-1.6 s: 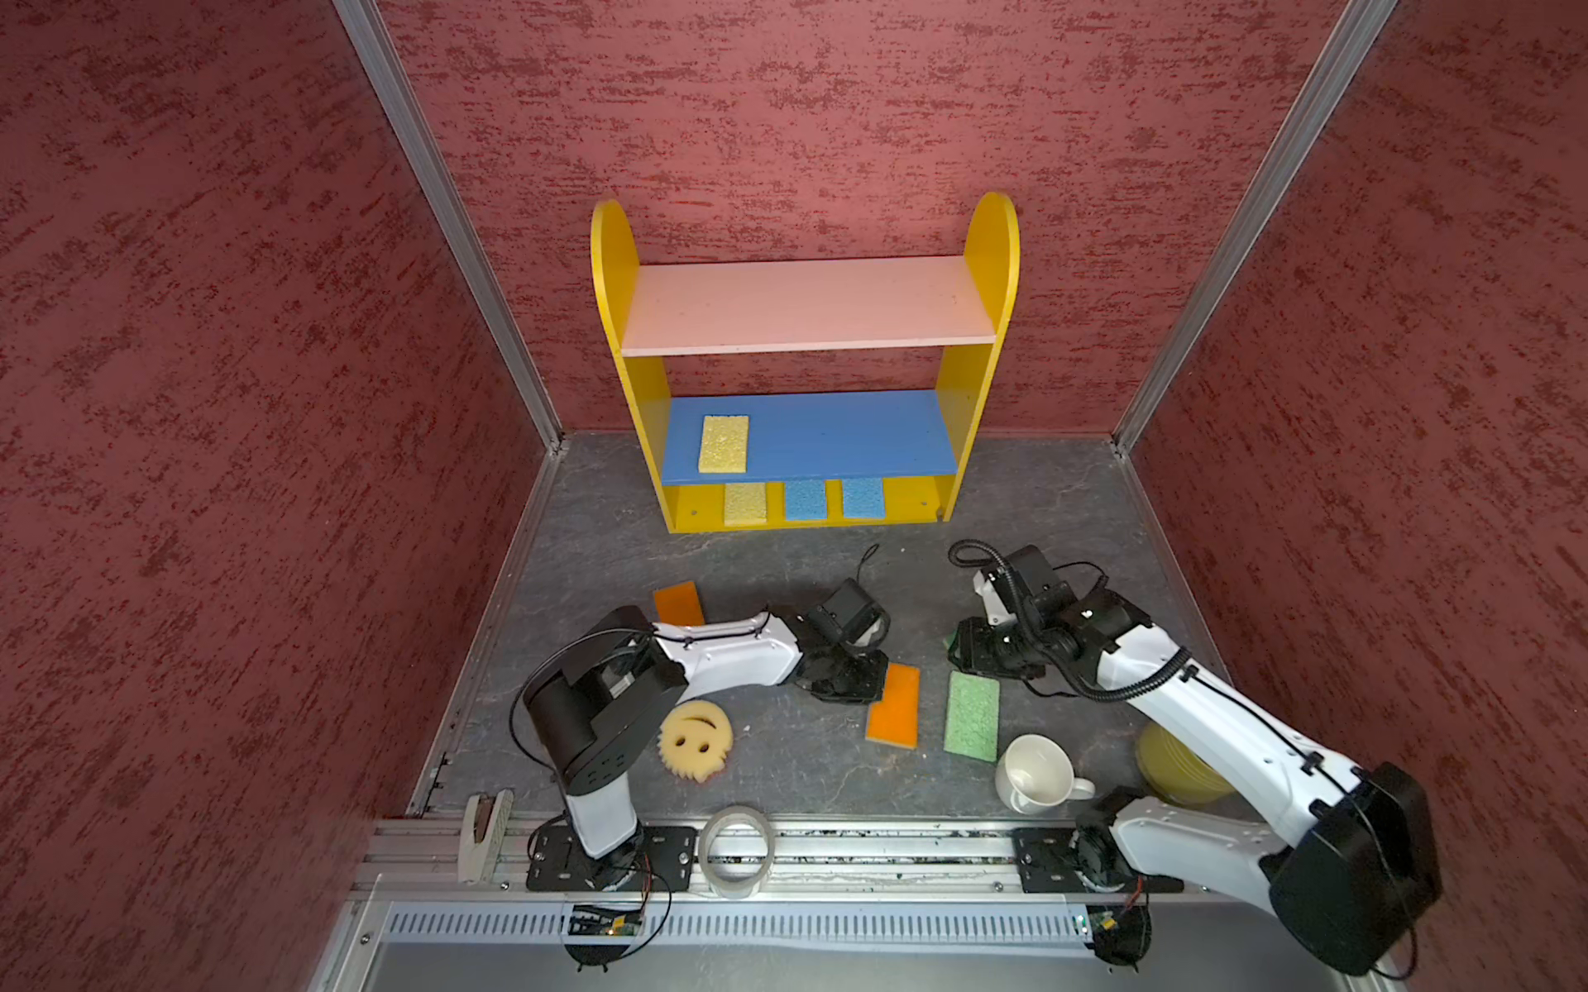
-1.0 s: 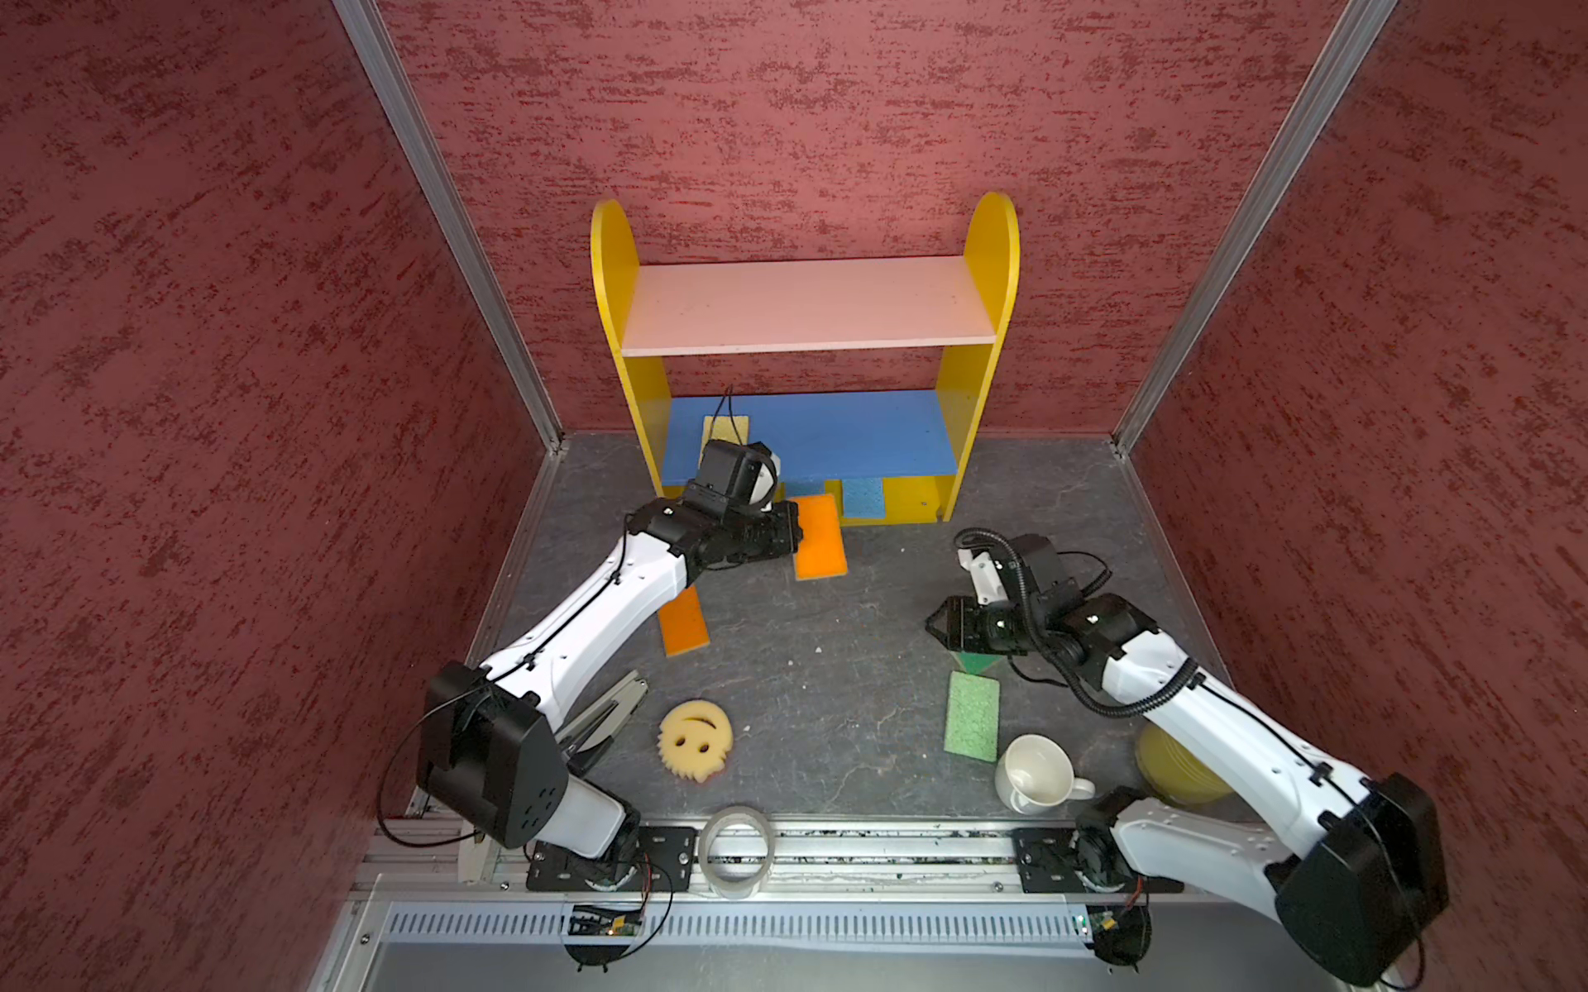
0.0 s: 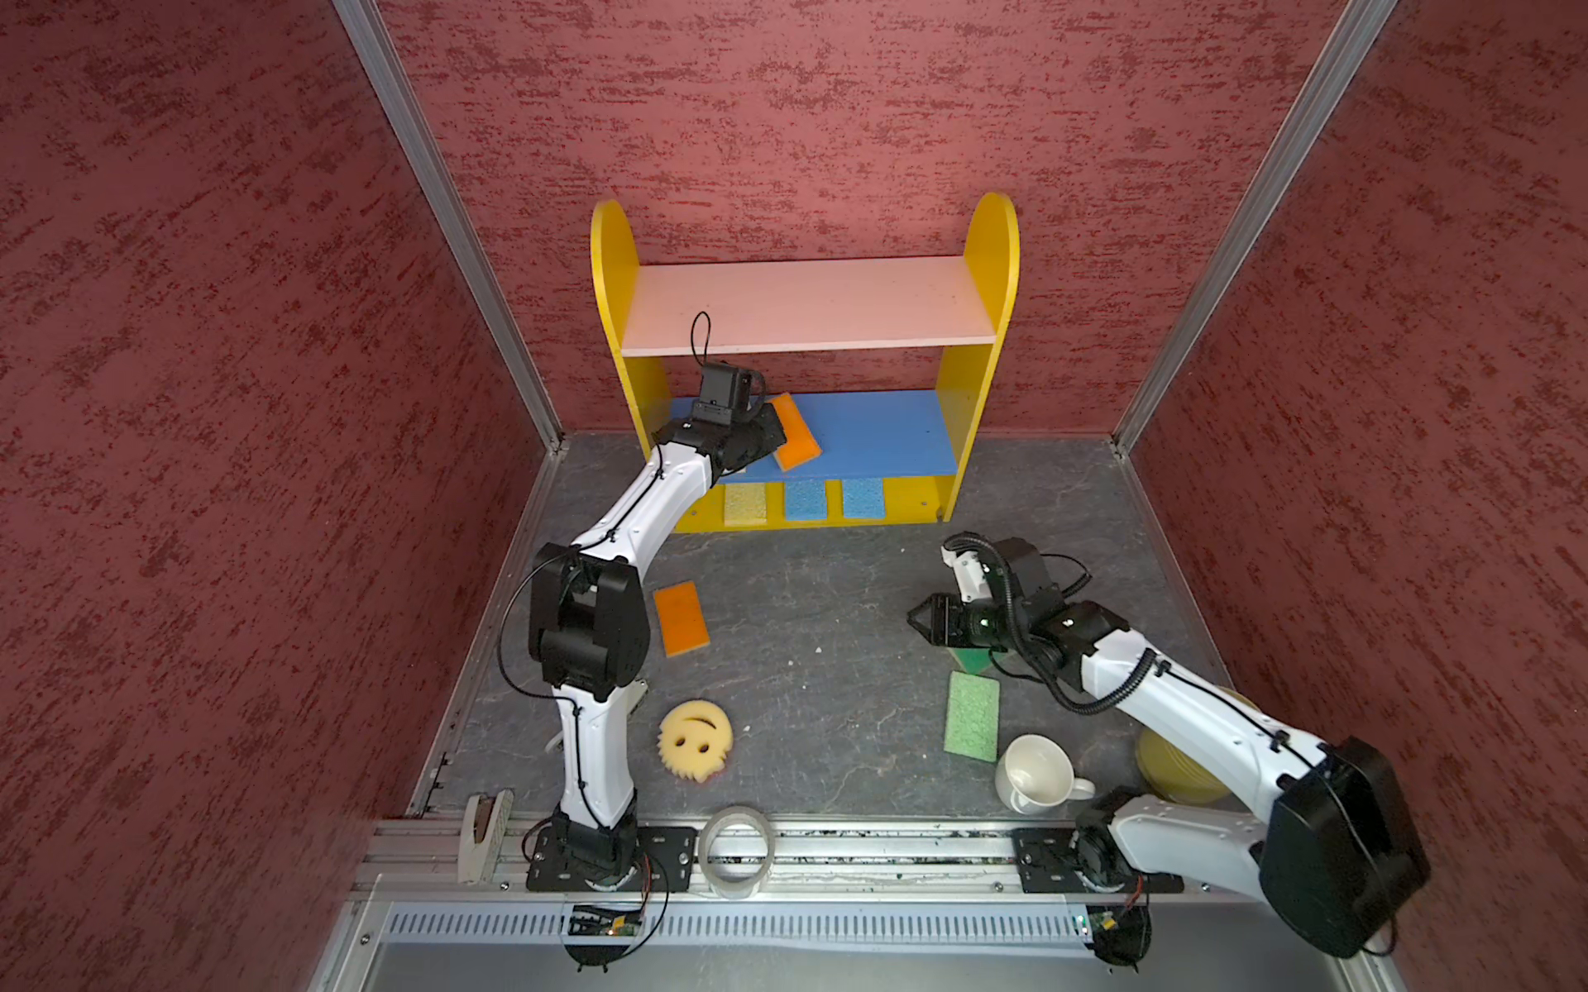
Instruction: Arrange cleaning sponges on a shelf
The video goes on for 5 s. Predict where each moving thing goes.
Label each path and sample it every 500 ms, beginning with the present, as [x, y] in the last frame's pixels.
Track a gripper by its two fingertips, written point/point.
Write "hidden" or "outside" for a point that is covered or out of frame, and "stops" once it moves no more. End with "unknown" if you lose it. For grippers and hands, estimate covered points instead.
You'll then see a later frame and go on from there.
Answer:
robot's right gripper: [908, 619]/[931, 620] [904, 605]/[927, 606] [867, 488]/[873, 488] [839, 464]/[847, 464] [811, 420]/[821, 420] [806, 441]/[815, 442] [810, 441]/[819, 443] [816, 437]/[825, 438] [822, 431]/[832, 433] [821, 435]/[831, 437] [815, 453]/[825, 455]

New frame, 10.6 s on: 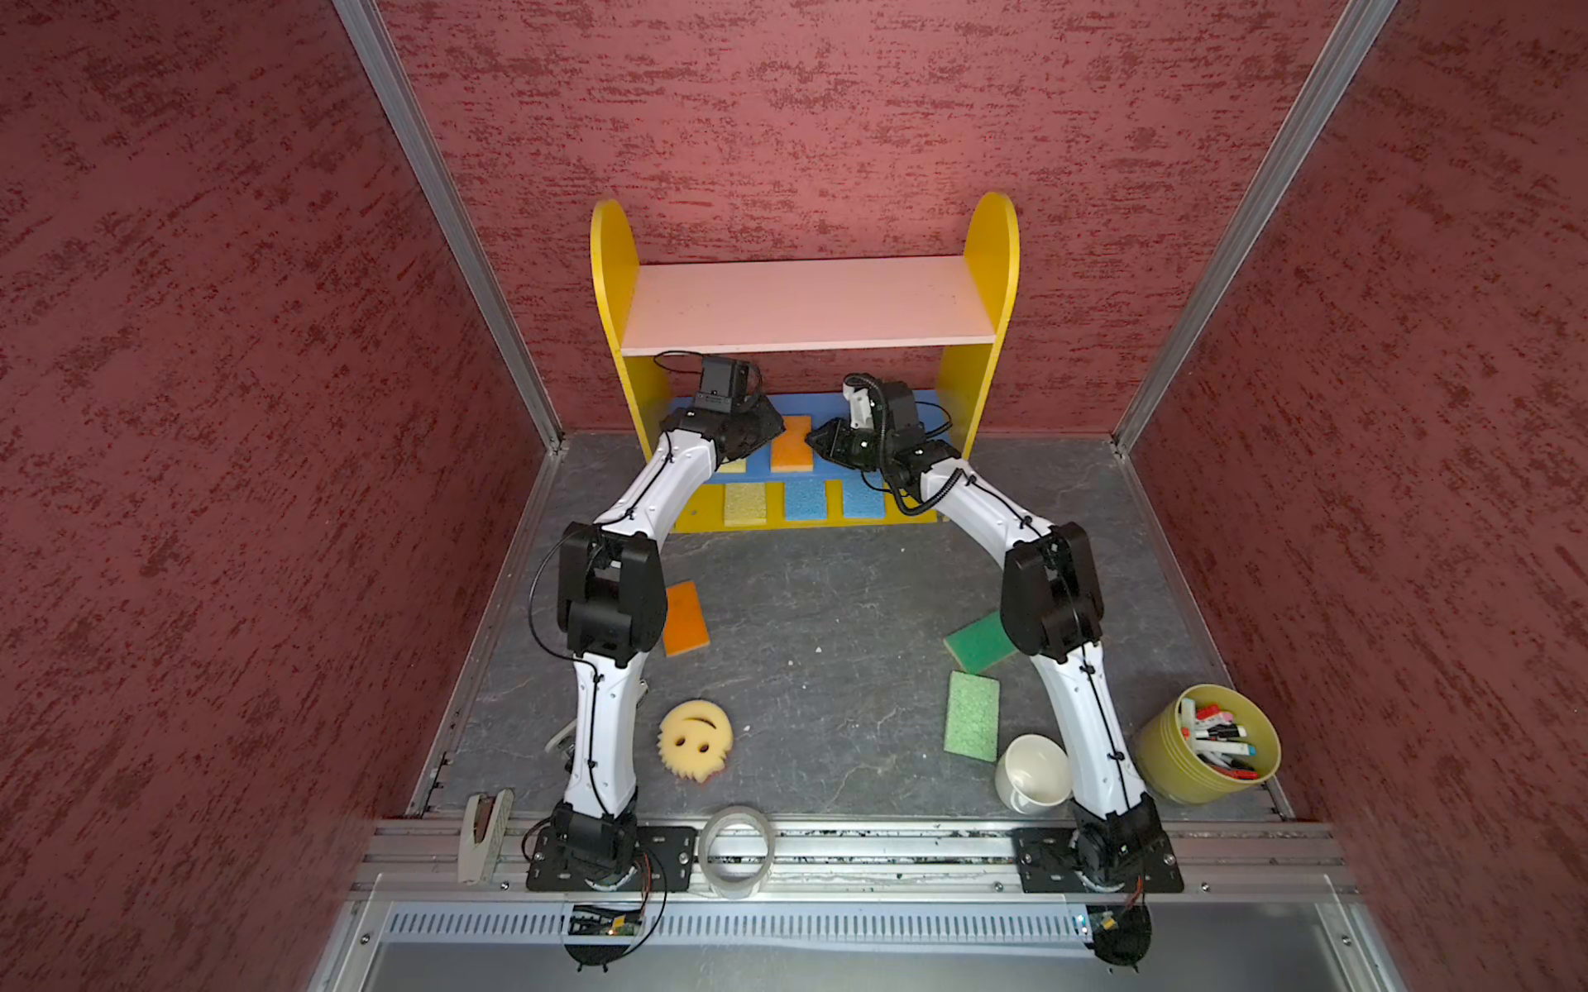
robot's left gripper: [760, 431]/[780, 417] [734, 425]/[757, 411] [713, 438]/[741, 423] [692, 443]/[726, 424] stops

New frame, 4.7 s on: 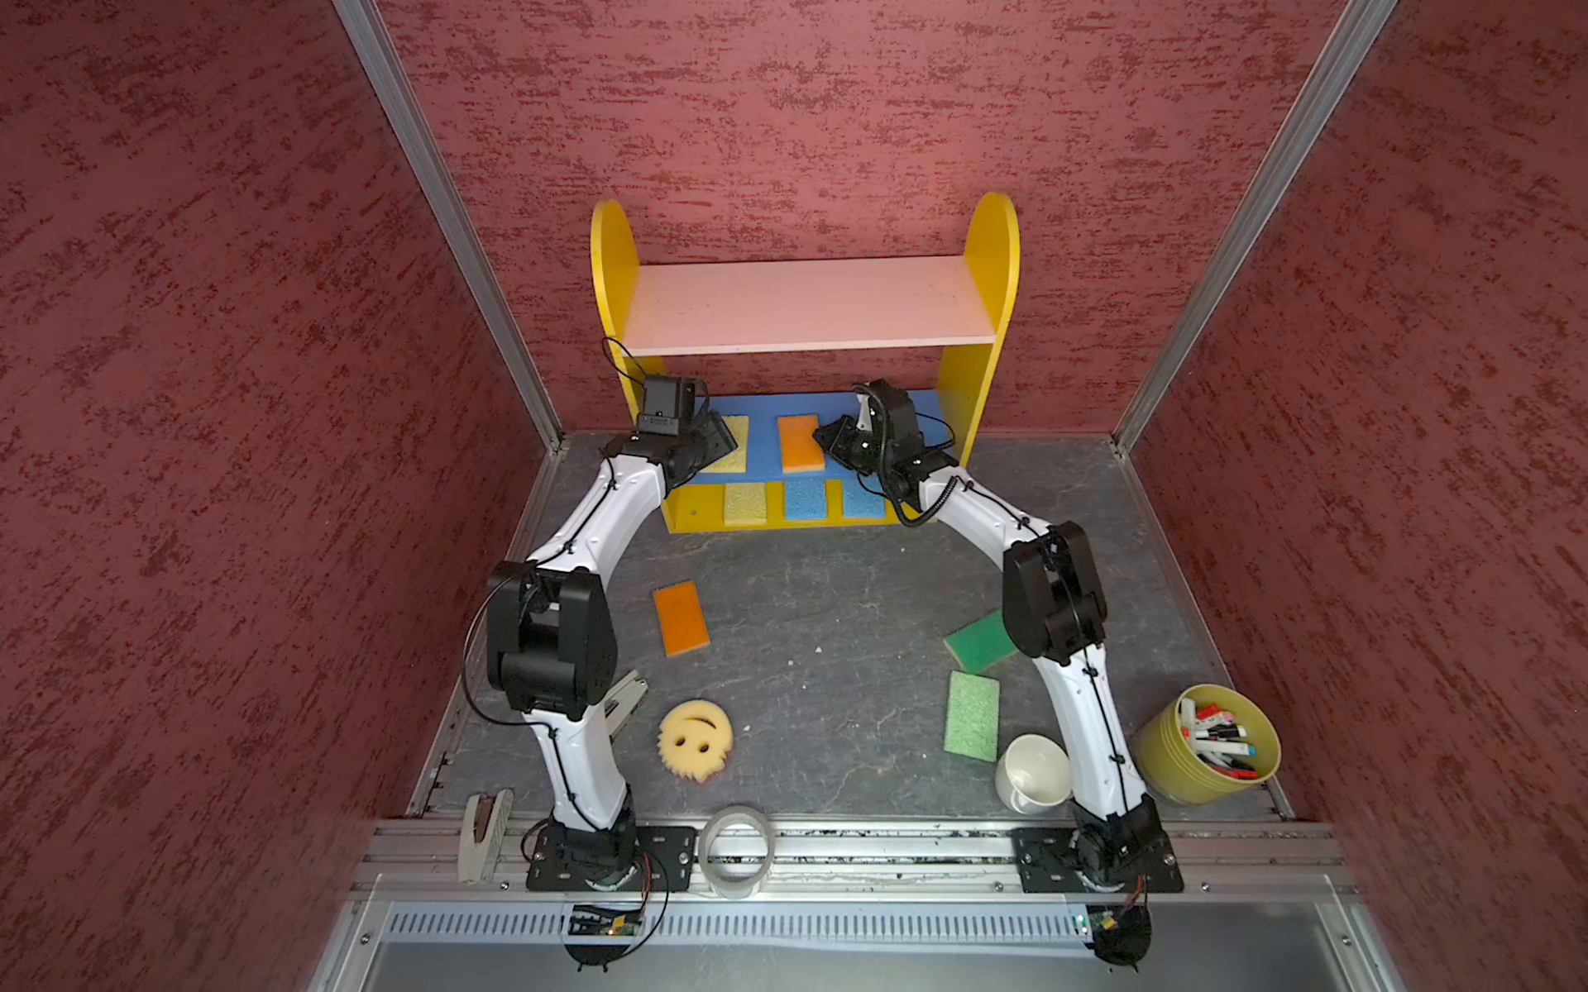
light green sponge: [973, 717] [973, 717] [973, 717] [973, 717] [973, 717] [973, 717] [973, 717] [973, 717] [968, 714] [939, 677] [892, 564]
robot's left gripper: [694, 453]/[727, 433] [694, 457]/[727, 437] [692, 458]/[726, 438] [689, 458]/[726, 437] [680, 471]/[719, 449] [793, 572]/[836, 567] [902, 667]/[947, 673] [940, 689]/[980, 697] [943, 702]/[956, 705] [921, 679]/[921, 679] [870, 562]/[870, 562]
robot's right gripper: [818, 431]/[823, 435] [821, 431]/[824, 434] [819, 429]/[827, 436] [826, 433]/[835, 441] [845, 445]/[855, 453] [898, 482]/[916, 489] [962, 513]/[1014, 528] [1003, 535]/[1028, 543] [1016, 532]/[1039, 539] [1002, 539]/[1008, 540] [948, 537]/[969, 541]

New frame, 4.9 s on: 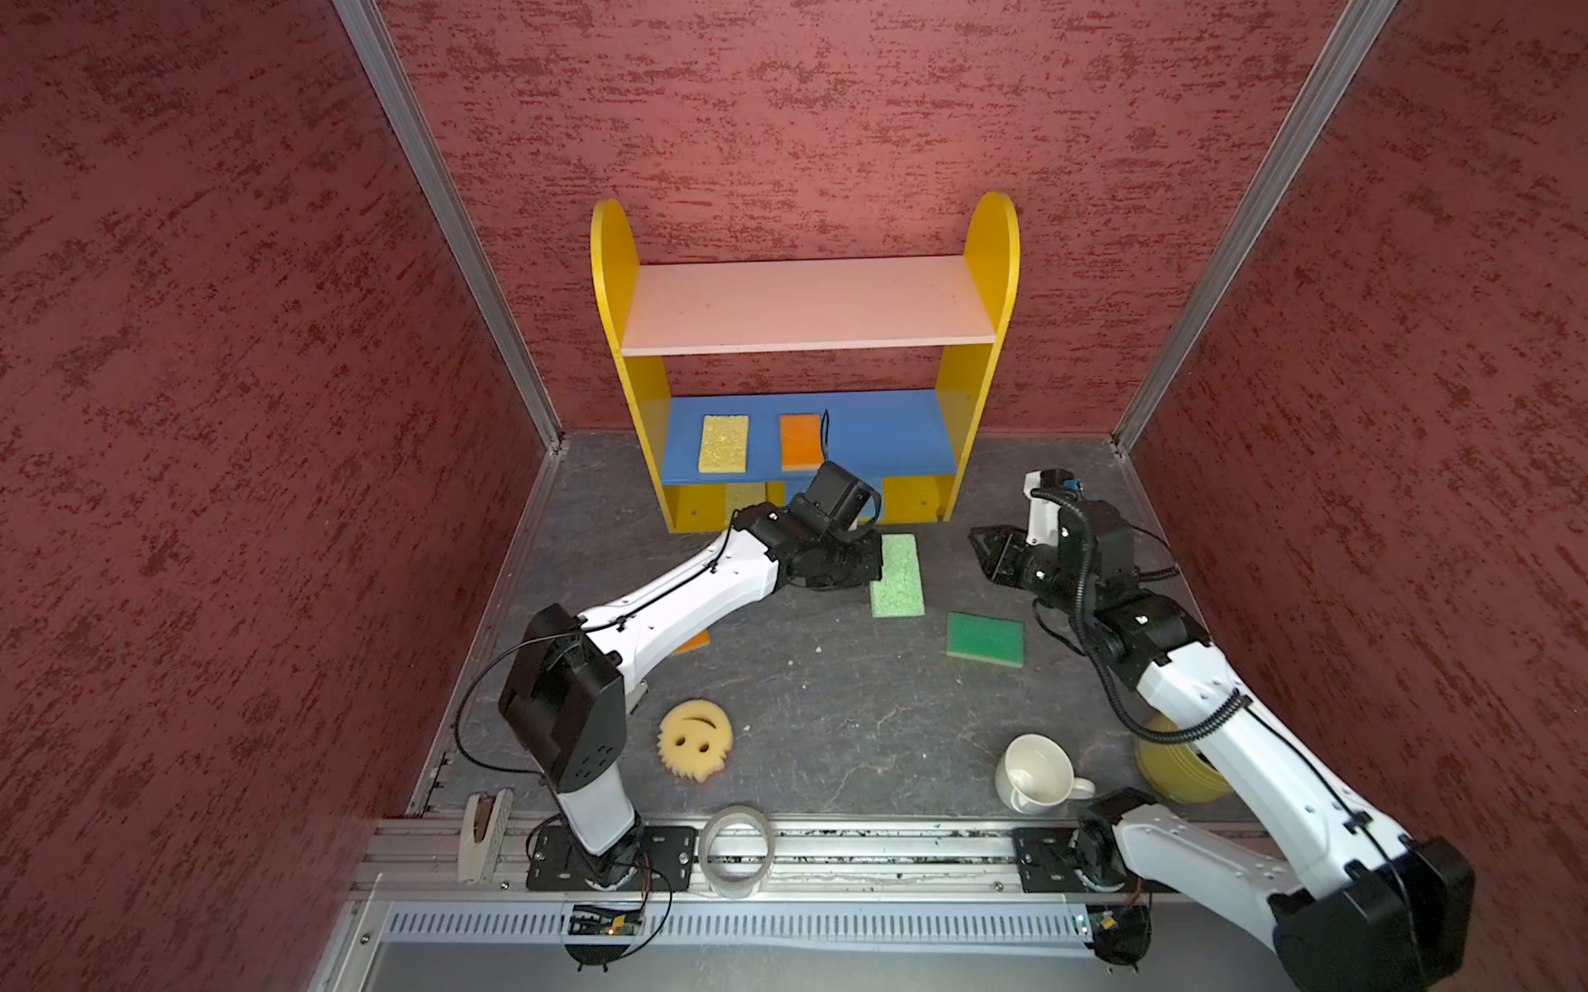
light green sponge: [896, 575] [876, 518] [871, 503] [867, 495] [865, 476] [864, 454] stops
robot's left gripper: [875, 573]/[876, 573] [855, 517]/[855, 517] [850, 501]/[850, 501] [844, 495]/[846, 495] [836, 472]/[856, 463] [828, 462]/[854, 451] [809, 474]/[837, 463] [806, 495]/[835, 483] [797, 501]/[827, 489] [771, 506]/[801, 492] [772, 514]/[801, 500]
robot's right gripper: [969, 534]/[984, 537] [902, 533]/[919, 538] [888, 512]/[899, 516] [891, 504]/[891, 504] [881, 471]/[881, 471] [886, 459]/[886, 459] [887, 447]/[887, 447] [884, 446]/[895, 453] [893, 461]/[893, 462] [865, 482]/[865, 483] [872, 468]/[872, 468]

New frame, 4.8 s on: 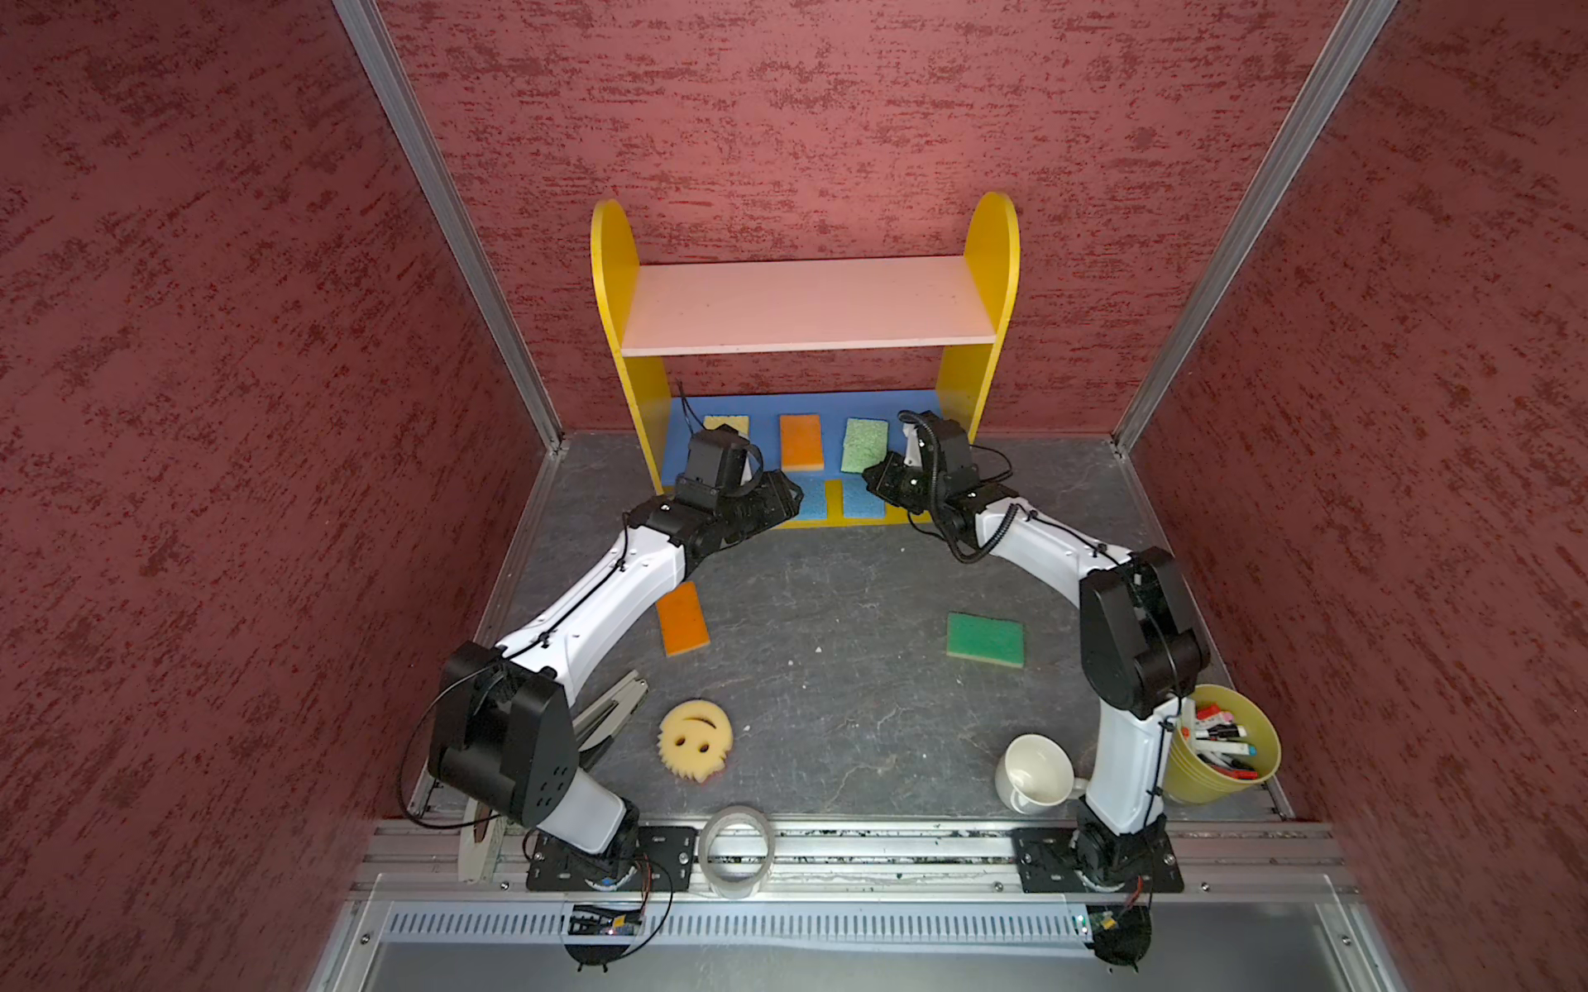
dark green scouring sponge: [985, 640] [985, 640] [985, 640] [985, 640] [985, 640] [985, 640] [985, 640] [972, 627] [907, 562] [868, 523] hidden
robot's left gripper: [772, 508]/[801, 493] [774, 520]/[802, 506] [772, 522]/[801, 507] [750, 533]/[787, 519] [882, 646]/[930, 652] [922, 657]/[960, 665] [939, 630]/[962, 634] [945, 621]/[945, 621] [907, 515]/[908, 515] [852, 468]/[852, 468] [758, 560]/[782, 552]
robot's right gripper: [867, 472]/[868, 472] [872, 466]/[872, 466] [874, 469]/[874, 470] [909, 527]/[918, 529] [982, 616]/[1017, 627] [1021, 601]/[1056, 619] [1020, 602]/[1055, 619] [1018, 603]/[1052, 619] [1018, 573]/[1050, 588] [996, 570]/[1025, 584] [912, 578]/[938, 587]

